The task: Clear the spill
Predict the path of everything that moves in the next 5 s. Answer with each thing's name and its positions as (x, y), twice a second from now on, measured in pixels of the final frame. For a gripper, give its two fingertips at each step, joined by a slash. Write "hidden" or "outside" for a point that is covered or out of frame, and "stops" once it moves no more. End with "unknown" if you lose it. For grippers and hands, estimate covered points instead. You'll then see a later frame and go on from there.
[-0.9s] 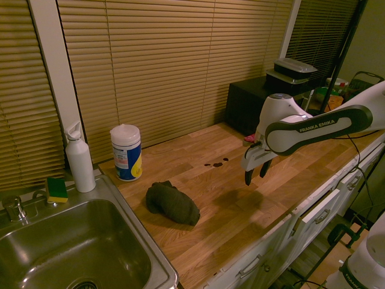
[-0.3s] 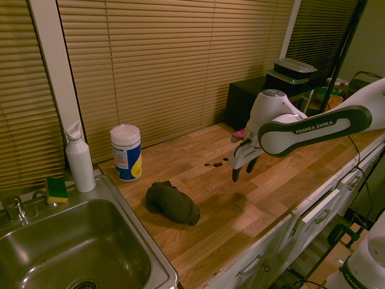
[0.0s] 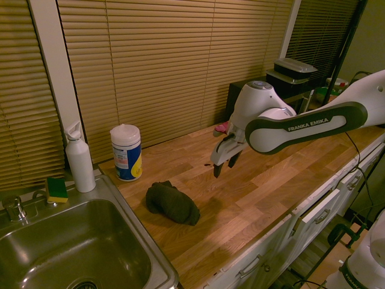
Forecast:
dark green cloth: (173, 204) (173, 204) (173, 204) (173, 204) (173, 204) (173, 204) (173, 201) (186, 189) (200, 176) (214, 165) (229, 157)
gripper: (230, 165)/(216, 174) (200, 172)/(187, 184) (179, 183)/(167, 198) (176, 189)/(164, 204) (175, 191)/(163, 206) (172, 193)/(164, 203) (172, 190)/(168, 195) (186, 176)/(182, 179) (200, 166)/(196, 169) (218, 157)/(215, 159) (237, 150)/(234, 151)

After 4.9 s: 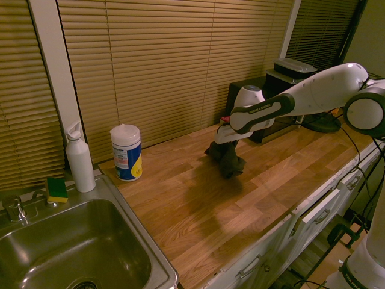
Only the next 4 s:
dark green cloth: (226, 158) (238, 153) (227, 162) (211, 174) (194, 186) (179, 197) (175, 200) (170, 202) (167, 204)
gripper: (231, 152)/(228, 153) (246, 148)/(242, 148) (232, 153)/(228, 154) (210, 165)/(206, 167) (192, 182)/(188, 184) (174, 193)/(170, 196) (161, 199)/(156, 203) (160, 200)/(155, 203) (160, 193)/(149, 200)

